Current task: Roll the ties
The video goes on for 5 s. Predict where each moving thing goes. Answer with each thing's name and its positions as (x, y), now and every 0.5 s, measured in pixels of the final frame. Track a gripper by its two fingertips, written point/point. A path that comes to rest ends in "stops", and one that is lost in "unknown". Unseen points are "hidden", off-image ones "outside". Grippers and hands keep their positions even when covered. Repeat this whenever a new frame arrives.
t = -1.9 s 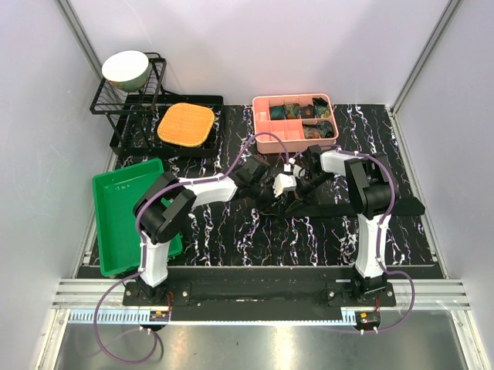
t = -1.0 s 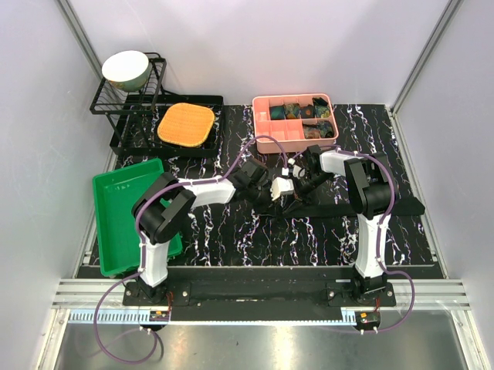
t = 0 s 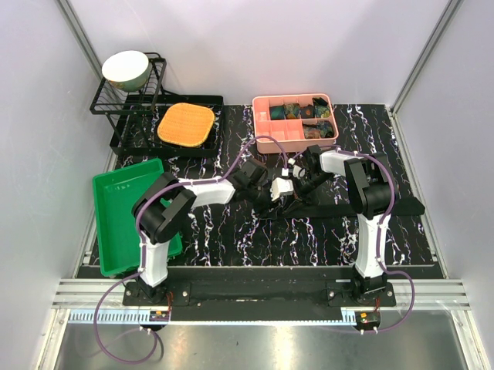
left gripper: (271, 218)/(279, 207) (272, 217)/(280, 208) (275, 217)/(282, 210) (279, 217)/(283, 211) (279, 217)/(284, 211) (278, 217)/(283, 211) (275, 217)/(281, 210) (275, 220)/(284, 208) (280, 220)/(287, 205) (284, 218)/(289, 206) (287, 216)/(291, 206)
right gripper: (283, 210)/(286, 214) (283, 210)/(286, 214) (283, 210)/(286, 214) (291, 201)/(298, 206) (294, 197)/(301, 204) (290, 201)/(297, 207) (287, 205)/(293, 209) (287, 206)/(292, 210) (291, 209)/(295, 212) stops

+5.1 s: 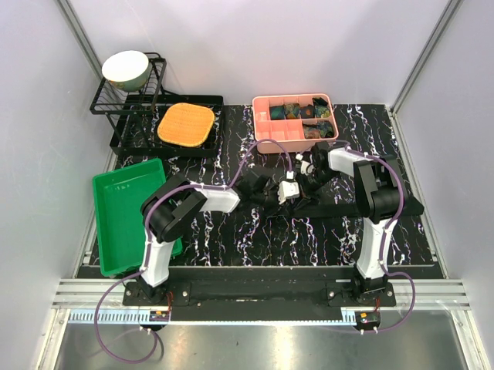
black necktie: (354, 209) (353, 206) (353, 205) (353, 205) (353, 205) (353, 205) (349, 205) (346, 206) stops
left gripper: (287, 216)/(291, 207) (284, 211)/(287, 205) (282, 211)/(286, 205) (280, 213)/(285, 205) (277, 217)/(285, 204) (279, 213)/(285, 204) (278, 215)/(283, 208) (276, 218)/(280, 211) (273, 218)/(278, 211) (271, 218)/(275, 211) (267, 217)/(272, 209)
right gripper: (293, 207)/(297, 210) (301, 201)/(308, 207) (296, 197)/(303, 203) (292, 200)/(297, 205) (291, 203)/(296, 207) (291, 203)/(296, 207) (298, 201)/(304, 205) (305, 202)/(314, 204) (316, 210)/(326, 204) (320, 208)/(331, 207) (322, 209)/(331, 207)

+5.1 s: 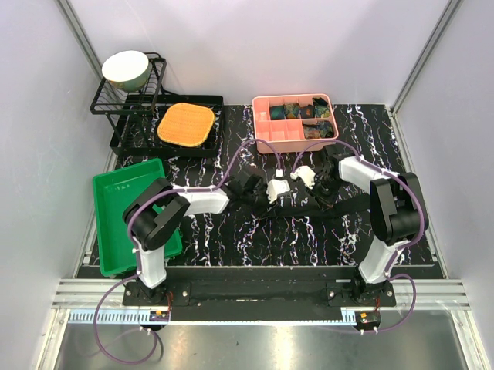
right gripper: (323, 210)/(331, 207) (323, 210)/(331, 207) (308, 209)/(315, 208) (293, 208)/(300, 209) (283, 207)/(288, 209) (281, 206)/(285, 208) (281, 206)/(285, 208) (283, 201)/(289, 204) (283, 197)/(290, 202) (279, 199)/(285, 204) (276, 202)/(282, 206)

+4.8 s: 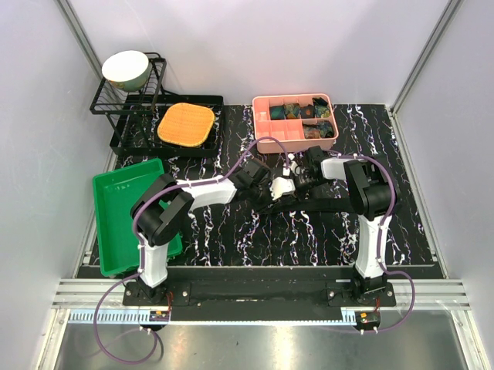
left gripper: (267, 213)/(272, 206) (266, 220)/(276, 204) (272, 218)/(278, 203) (274, 215)/(278, 202) (273, 212)/(277, 203) (272, 210)/(276, 203) (274, 215)/(282, 201) (277, 215)/(282, 202) (274, 211)/(280, 203) (275, 210)/(280, 203) (275, 215)/(283, 201)
right gripper: (276, 201)/(283, 205) (276, 203)/(281, 207) (278, 205)/(282, 207) (279, 203)/(284, 206) (283, 199)/(289, 203) (284, 196)/(291, 200) (283, 203)/(288, 206) (287, 202)/(291, 205) (294, 196)/(300, 200) (288, 199)/(294, 203) (286, 204)/(291, 206)

